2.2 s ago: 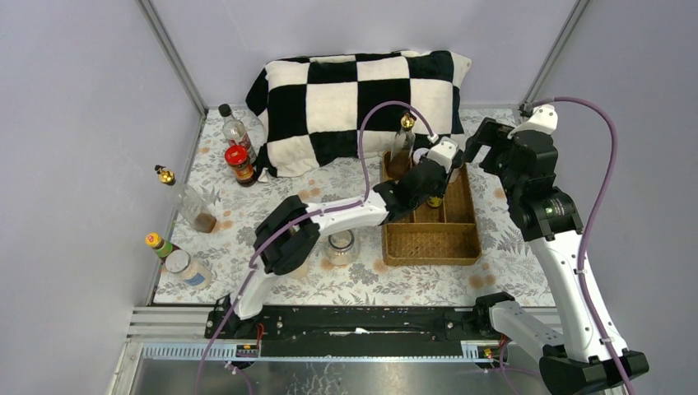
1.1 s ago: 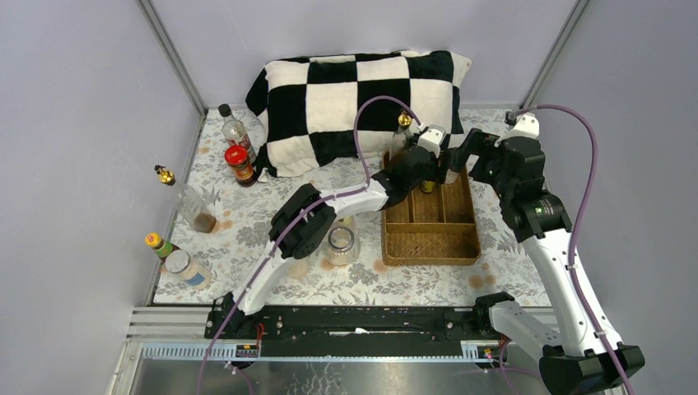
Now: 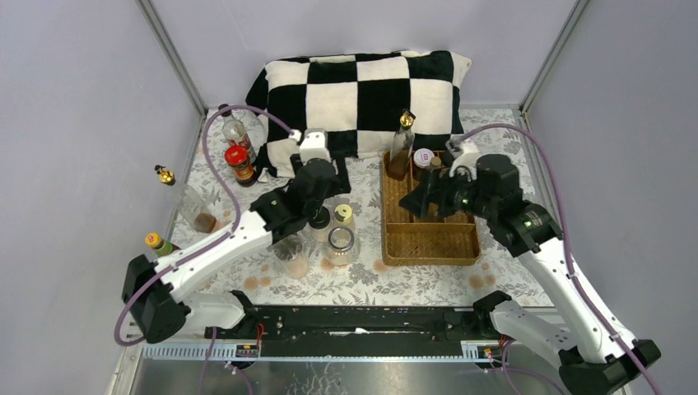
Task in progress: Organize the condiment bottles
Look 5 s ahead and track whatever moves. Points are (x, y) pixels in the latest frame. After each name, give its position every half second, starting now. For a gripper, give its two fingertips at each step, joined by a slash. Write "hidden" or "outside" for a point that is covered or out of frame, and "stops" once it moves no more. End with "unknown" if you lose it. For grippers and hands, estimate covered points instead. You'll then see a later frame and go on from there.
pale-yellow-capped shaker: (344, 217) (344, 217) (344, 217) (344, 217) (344, 217) (344, 217) (344, 217) hidden hidden hidden (451, 195)
left gripper: (298, 159)/(341, 159) (271, 182)/(316, 169) (264, 186)/(309, 170) (260, 189)/(305, 172) (259, 189)/(305, 172) (259, 188)/(305, 171) (260, 188)/(305, 170) (259, 188)/(305, 170) (257, 189)/(303, 171) (259, 187)/(305, 171) (263, 184)/(309, 170)
right gripper: (402, 203)/(423, 216) (359, 202)/(363, 236) (333, 192)/(343, 222) (326, 196)/(335, 222) (328, 198)/(337, 224) (332, 200)/(342, 227) (335, 202)/(346, 230) (332, 201)/(343, 226) (344, 183)/(354, 212) (394, 169)/(402, 194) (446, 183)/(464, 186)

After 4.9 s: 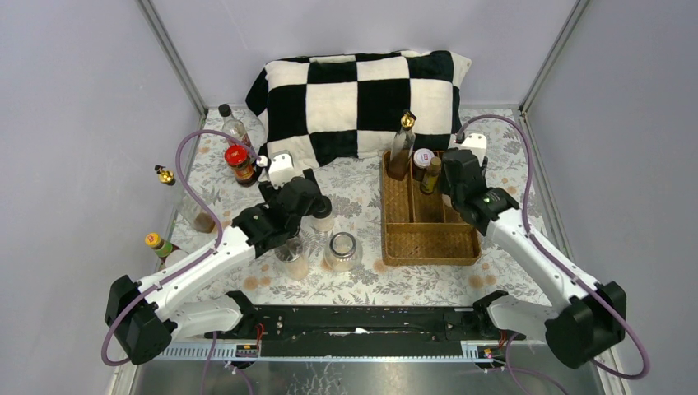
small yellow-label bottle: (431, 177) (431, 177) (429, 177) (421, 180) (423, 201) hidden hidden hidden hidden hidden hidden
pale-yellow-capped shaker: (450, 195) (455, 193) (452, 188) (452, 184) (452, 180) (453, 180) (453, 180) (453, 180) (453, 180) hidden (452, 180)
left gripper: (263, 184)/(309, 170) (262, 183)/(308, 169) (262, 182)/(308, 168) (265, 180)/(312, 167) (278, 176)/(323, 166) (277, 173)/(324, 163) (277, 172)/(324, 163) (277, 172)/(324, 163) (273, 173)/(320, 164) stops
right gripper: (446, 183)/(464, 187) (446, 180)/(466, 183) (443, 174)/(463, 178) (441, 168)/(461, 175) (446, 165)/(462, 178) (413, 214)/(434, 217) (416, 220)/(434, 222) (414, 220)/(431, 223) (411, 217)/(429, 221) stops

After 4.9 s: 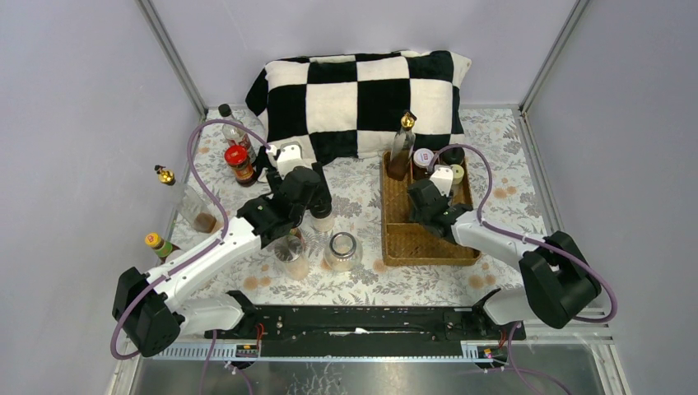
wicker divided tray: (430, 210) (422, 207) (417, 205) (421, 206) (421, 206) (418, 205) (415, 203) (412, 202) (414, 203) stops
right gripper: (414, 214)/(429, 218) (408, 212)/(422, 216) (403, 210)/(418, 215) (406, 211)/(421, 216) (407, 209)/(422, 213) (405, 205)/(421, 210) (402, 202)/(418, 208) (400, 198)/(417, 206) (403, 197)/(422, 208) (409, 200)/(429, 208) (415, 196)/(434, 202)

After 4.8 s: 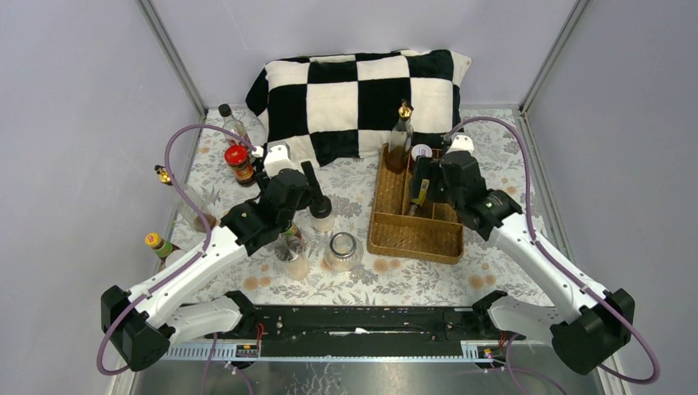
right gripper: (413, 194)/(434, 201) (418, 198)/(434, 203) (415, 200)/(430, 205) (409, 201)/(425, 207) (405, 202)/(421, 207) (407, 199)/(422, 205) (408, 197)/(422, 203) (410, 195)/(425, 201) (413, 192)/(428, 198) (414, 193)/(430, 199) (412, 204)/(427, 209)

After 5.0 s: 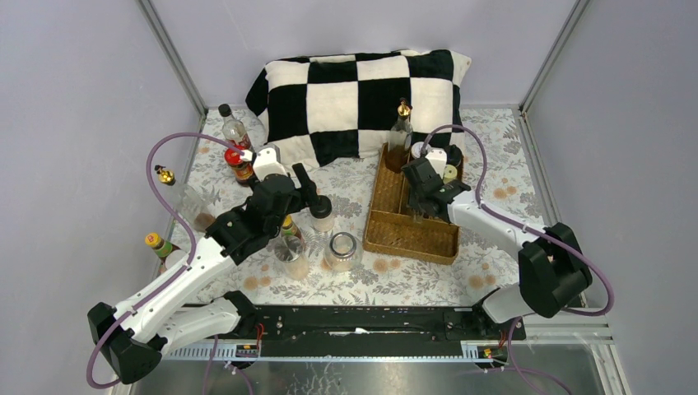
right gripper: (411, 205)/(426, 211) (406, 206)/(422, 212) (404, 207)/(419, 213) (402, 211)/(417, 217) (401, 214)/(416, 220) (400, 219)/(415, 224) (401, 216)/(415, 221) (401, 207)/(415, 213) (402, 198)/(417, 203) (407, 189)/(421, 195) (411, 183)/(426, 187)

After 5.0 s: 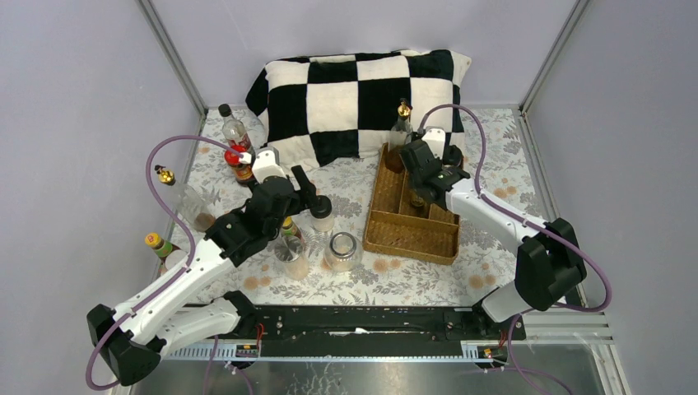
small yellow-label bottle: (418, 193) (422, 185) (423, 180) (423, 176) stops
black-capped beige shaker: (322, 214) (322, 214) (322, 214) (322, 214) (322, 214) (322, 214) (322, 214) (322, 214) (322, 214) (325, 213) (334, 201)
left gripper: (250, 180)/(297, 166) (253, 179)/(300, 167) (256, 178)/(302, 165) (257, 177)/(303, 164) (256, 177)/(302, 164) (256, 177)/(303, 164) (250, 165)/(298, 153) (233, 154)/(279, 141) (217, 158)/(260, 144) stops
right gripper: (411, 182)/(426, 187) (416, 171)/(431, 175) (417, 165)/(433, 168) (417, 162)/(433, 166) (416, 163)/(435, 167) (419, 164)/(439, 170) (388, 172)/(402, 191) (335, 188)/(346, 220) (307, 198)/(324, 226) (300, 195)/(319, 220) (309, 180)/(327, 208)

